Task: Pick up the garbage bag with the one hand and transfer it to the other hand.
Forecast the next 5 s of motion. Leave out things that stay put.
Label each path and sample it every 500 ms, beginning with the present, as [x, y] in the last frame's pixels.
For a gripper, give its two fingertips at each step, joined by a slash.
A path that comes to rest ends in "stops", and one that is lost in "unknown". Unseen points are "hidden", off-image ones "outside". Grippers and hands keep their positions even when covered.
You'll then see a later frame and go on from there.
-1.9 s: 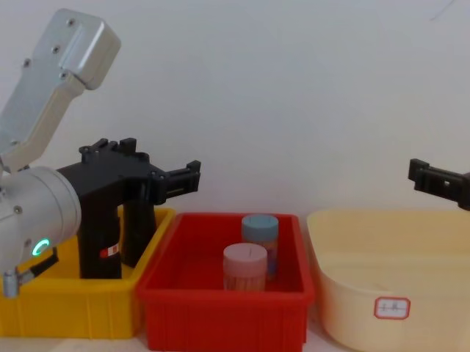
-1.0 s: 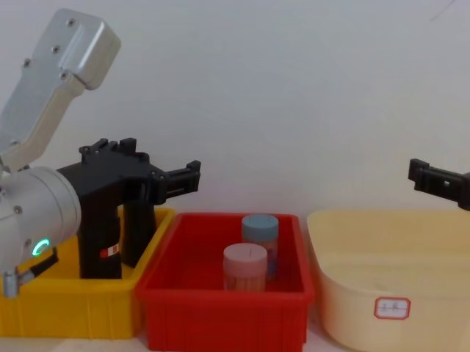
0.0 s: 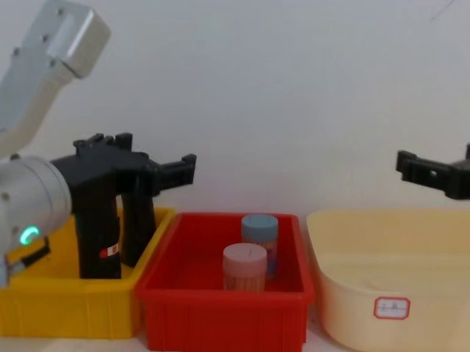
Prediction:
robot's left gripper: [134, 137]/[195, 161] [81, 105]/[140, 122] [5, 134]/[60, 146] [11, 151]/[61, 160] [46, 166]/[91, 168] [85, 180]/[125, 179] [101, 184]/[140, 182] [106, 185]/[145, 183] [111, 185]/[143, 184] [117, 185]/[138, 184] [117, 185]/[137, 184]
robot's right gripper: [398, 158]/[465, 149] [333, 114]/[398, 109] [282, 109]/[346, 105] [260, 116]/[322, 113] [241, 109]/[304, 109] [226, 110]/[289, 111] [224, 128]/[285, 129] [232, 156]/[290, 158] [240, 193]/[296, 192] [240, 227]/[295, 223] [215, 241]/[269, 234]

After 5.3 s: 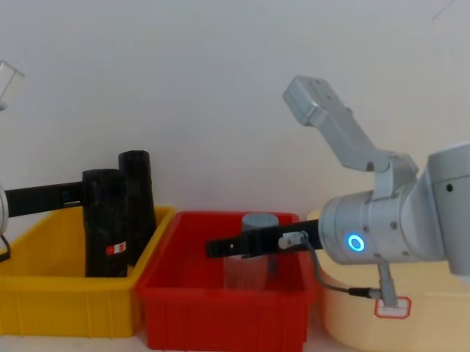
black garbage bag roll with label: [106, 236] [106, 236] [106, 236] [109, 222] [128, 167] [185, 102] [263, 68] [333, 66] [359, 69] [361, 72] [364, 75]
pink-lidded toothpick jar: [245, 282] [245, 282] [245, 282] [245, 264] [253, 202] [309, 137] [394, 117] [453, 128] hidden hidden hidden
robot's left gripper: [117, 185]/[137, 184] [117, 185]/[137, 184] [117, 185]/[137, 184] [118, 182]/[138, 182] [131, 122]/[151, 122] [180, 40]/[200, 37] [266, 7]/[285, 0] [341, 9]/outside [367, 8]/outside [372, 14]/[392, 3] [370, 16]/[391, 6]
robot's right gripper: [204, 246]/[258, 236] [206, 258]/[258, 242] [213, 264]/[256, 249] [217, 259]/[251, 247] [216, 193]/[252, 182] [269, 109]/[309, 101] [362, 87]/[404, 79] [460, 123]/outside outside outside outside

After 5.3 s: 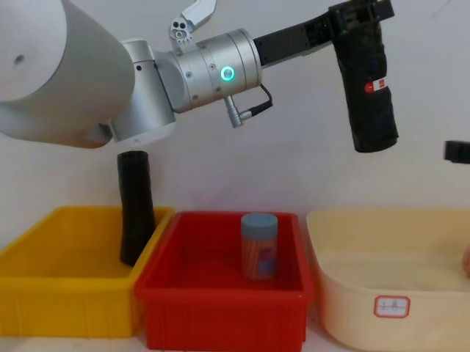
black garbage bag roll with label: [366, 77] [366, 77] [366, 77] [366, 77] [366, 77] [366, 77] [372, 78] [389, 80] [405, 83] [415, 84] hidden
robot's left gripper: [370, 17]/[390, 7] [370, 18]/[390, 8] [369, 17]/[390, 7] [369, 18]/[390, 8] [369, 18]/[390, 8] [369, 18]/[390, 8] [369, 18]/[390, 8] [368, 18]/[391, 7] [360, 22]/[400, 3] stops
robot's right gripper: [446, 147]/outside [379, 111]/[439, 108] [348, 100]/[407, 89] [335, 102]/[394, 84] [327, 104]/[383, 86] [327, 103]/[375, 88] [334, 100]/[364, 90] [333, 100]/[364, 90] [350, 102]/[381, 93] [409, 112]/[443, 105] [465, 127]/outside

